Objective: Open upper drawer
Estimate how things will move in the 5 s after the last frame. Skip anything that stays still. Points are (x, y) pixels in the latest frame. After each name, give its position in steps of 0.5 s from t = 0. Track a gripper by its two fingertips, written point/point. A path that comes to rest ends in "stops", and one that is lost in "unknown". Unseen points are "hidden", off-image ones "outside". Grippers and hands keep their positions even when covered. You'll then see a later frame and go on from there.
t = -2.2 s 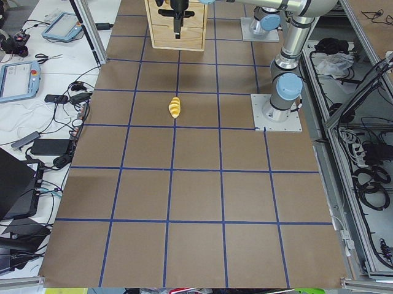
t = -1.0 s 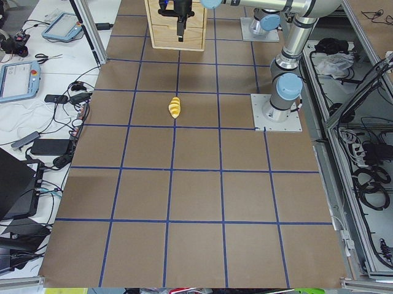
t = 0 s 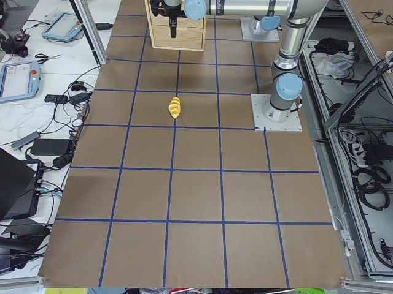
robot's left gripper: (174, 38)/(173, 23) (174, 31)/(173, 16) (175, 30)/(175, 16) (176, 29)/(177, 14) (177, 29)/(178, 15) (176, 31)/(177, 17) (175, 32)/(176, 17) (174, 33)/(175, 19) (170, 35)/(172, 20) (170, 39)/(170, 24) (167, 44)/(167, 29)

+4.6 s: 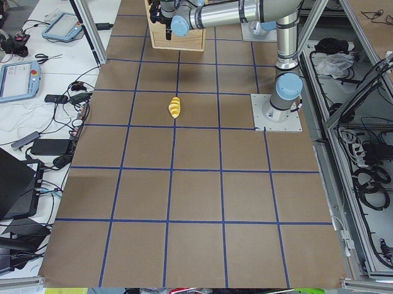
wooden upper drawer with black handle: (176, 13) (175, 17) (174, 21) (174, 23) stops
robot's left gripper: (170, 41)/(170, 26) (166, 45)/(167, 30) (165, 49)/(166, 34) (165, 53)/(165, 37) (165, 55)/(165, 39) (169, 49)/(168, 33) (174, 45)/(174, 30) (178, 46)/(180, 33) stops

